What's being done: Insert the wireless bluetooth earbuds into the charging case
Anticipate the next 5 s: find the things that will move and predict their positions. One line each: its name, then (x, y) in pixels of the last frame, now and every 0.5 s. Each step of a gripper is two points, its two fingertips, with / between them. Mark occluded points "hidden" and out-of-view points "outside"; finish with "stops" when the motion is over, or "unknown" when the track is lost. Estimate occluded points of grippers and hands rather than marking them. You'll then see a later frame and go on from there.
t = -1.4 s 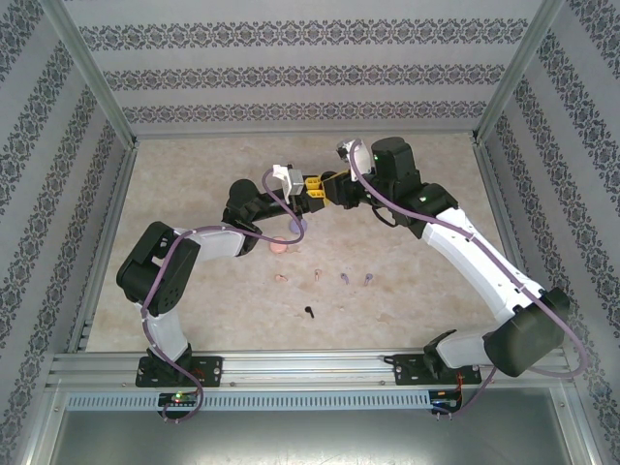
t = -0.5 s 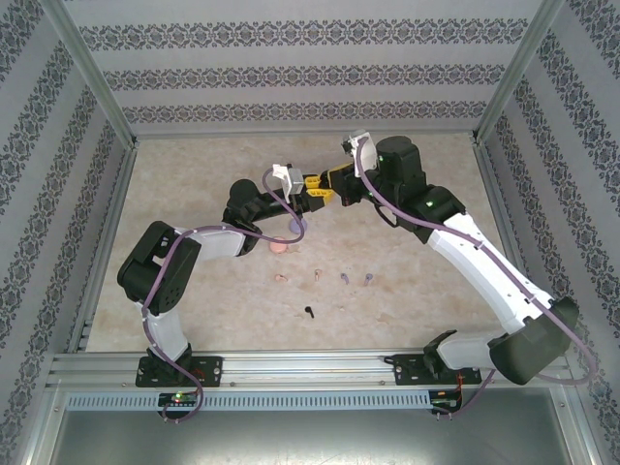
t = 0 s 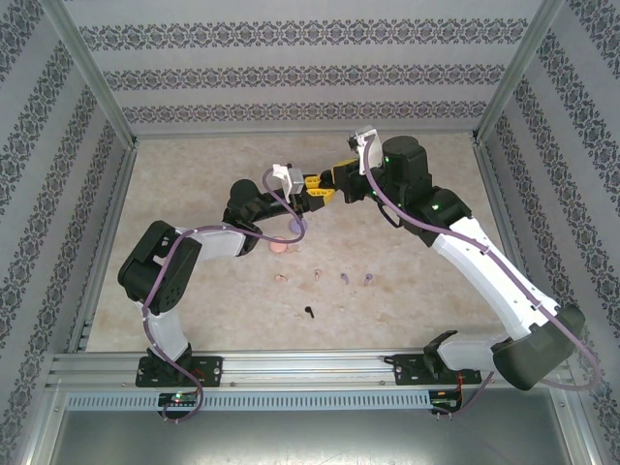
black charging case: (327, 179) (327, 179) (327, 178) (327, 177) (327, 177) (326, 176) (326, 176) (326, 176) (326, 175) (308, 175) (286, 174)
robot's left gripper: (331, 184)/(332, 188) (331, 184)/(332, 188) (331, 183)/(332, 187) (331, 183)/(332, 187) (330, 182)/(332, 186) (329, 180)/(330, 184) (329, 180)/(330, 184) (328, 180)/(330, 184) (328, 180)/(330, 184) (325, 182)/(327, 186) (296, 180)/(299, 183)
robot's right gripper: (335, 169)/(337, 168) (333, 176)/(336, 175) (332, 176)/(334, 176) (327, 181)/(331, 179) (342, 163)/(366, 160) (334, 178)/(360, 176) (330, 180)/(356, 178) (328, 178)/(352, 177) (336, 170)/(361, 172) (342, 176)/(365, 178) (329, 254)/(349, 251)

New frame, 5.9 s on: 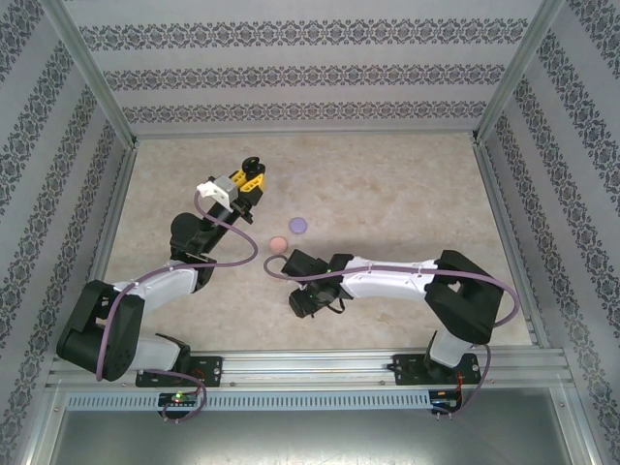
black charging case: (253, 168) (247, 169) (246, 169) (246, 169) (246, 169) (245, 169) (245, 169) (246, 169) (247, 170) (271, 182) (308, 185)
robot's left gripper: (256, 171)/(260, 174) (250, 172)/(254, 174) (248, 172)/(253, 175) (248, 172)/(253, 175) (248, 172)/(253, 175) (248, 172)/(252, 174) (248, 172)/(252, 175) (248, 172)/(252, 175) (249, 173)/(253, 176) (274, 187)/(277, 190) (312, 189)/(314, 193)
robot's right gripper: (300, 307)/(312, 300) (304, 311)/(315, 304) (307, 310)/(315, 304) (303, 314)/(316, 304) (301, 305)/(317, 302) (302, 309)/(315, 308) (305, 309)/(315, 308) (308, 308)/(313, 308) (319, 276)/(323, 276) (346, 192)/(351, 191) (326, 171)/(331, 169)

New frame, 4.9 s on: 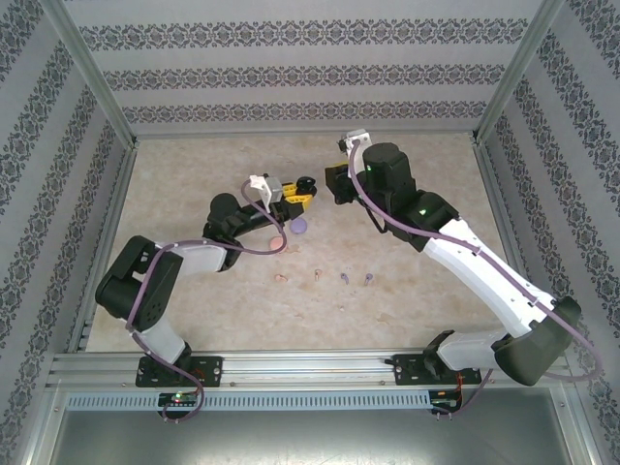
black charging case: (306, 186) (315, 180) (315, 180) hidden hidden (315, 180) (315, 179) (315, 178) (317, 183) (320, 188) (324, 194)
robot's left gripper: (308, 191)/(310, 195) (318, 186)/(319, 190) (318, 186)/(319, 190) (319, 186)/(321, 190) (319, 186)/(321, 190) (319, 185)/(321, 189) (318, 184)/(320, 188) (317, 183)/(319, 187) (319, 188)/(320, 192) (323, 194)/(325, 198) (325, 194)/(327, 198)
robot's right gripper: (329, 170)/(334, 168) (320, 170)/(325, 168) (312, 174)/(316, 172) (311, 176)/(314, 174) (312, 175)/(315, 174) (313, 176)/(316, 175) (308, 181)/(314, 178) (323, 158)/(350, 152) (338, 149)/(350, 150) (322, 162)/(325, 162) (333, 185)/(336, 185)

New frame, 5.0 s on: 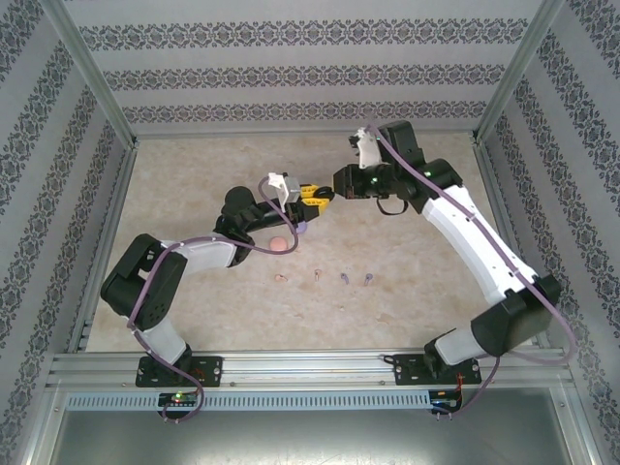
black charging case: (324, 194) (335, 183) (354, 213) hidden hidden (345, 208) hidden (345, 208) (345, 208) hidden hidden
pink charging case: (278, 245) (278, 245) (278, 245) (278, 245) (278, 245) (278, 245) (278, 245) (278, 245) (278, 245) (280, 240) (282, 232)
robot's left gripper: (325, 194)/(327, 198) (336, 186)/(338, 188) (355, 216)/(357, 215) (345, 212)/(368, 205) (316, 211)/(345, 209) (260, 174)/(294, 170) (187, 192)/(218, 175) (176, 210)/(202, 186) (182, 211)/(206, 188) stops
robot's right gripper: (334, 185)/(337, 185) (382, 203)/(394, 208) (383, 206)/(398, 213) (379, 200)/(408, 213) (384, 200)/(415, 215) (358, 210)/(390, 219) (285, 224)/(315, 224) (266, 239)/(292, 236) (269, 246)/(292, 242) (269, 246)/(288, 242) (270, 247)/(285, 244)

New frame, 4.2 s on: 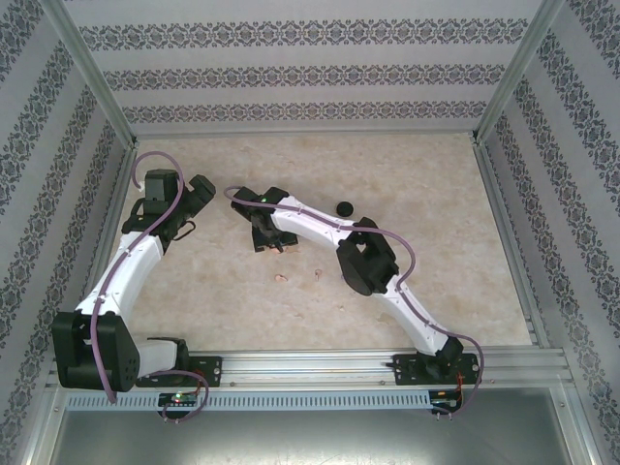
pink charging case: (278, 245) (281, 237) (283, 229) (297, 204) (311, 185) stops
robot's left gripper: (182, 211)/(206, 188) (182, 211)/(206, 188) (187, 212)/(211, 189) (216, 221)/(234, 206) (263, 199)/(277, 193) (292, 194)/(301, 189) (302, 189)/(309, 186) (306, 188)/(311, 186) stops
robot's right gripper: (268, 246)/(289, 242) (270, 246)/(287, 243) (272, 247)/(286, 245) (292, 193)/(306, 197) (305, 176)/(315, 186) (312, 176)/(319, 188) (310, 176)/(317, 188) (309, 176)/(316, 189) (309, 176)/(316, 189) (309, 175)/(315, 188) (319, 154)/(333, 180)

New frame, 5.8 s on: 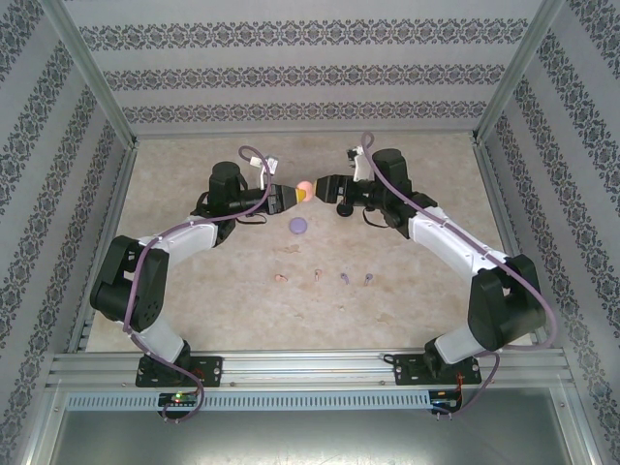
pink charging case: (304, 191) (304, 192) (305, 189) (308, 188) (309, 188) (309, 187) (308, 185) (318, 179) (320, 178) (313, 184) (307, 191)
robot's left gripper: (302, 194)/(304, 194) (302, 196)/(304, 196) (302, 192)/(304, 192) (306, 192)/(307, 193) (306, 192)/(308, 192) (307, 190)/(308, 191) (307, 189)/(308, 190) (297, 186)/(307, 188) (289, 167)/(302, 175) (294, 187)/(304, 192) (298, 194)/(304, 197)
robot's right gripper: (314, 187)/(332, 188) (308, 190)/(323, 191) (326, 198)/(339, 201) (321, 194)/(331, 194) (316, 192)/(324, 192) (316, 189)/(322, 190) (315, 188)/(315, 188) (323, 183)/(323, 183) (332, 175)/(332, 175) (325, 190)/(325, 190) (314, 192)/(314, 192)

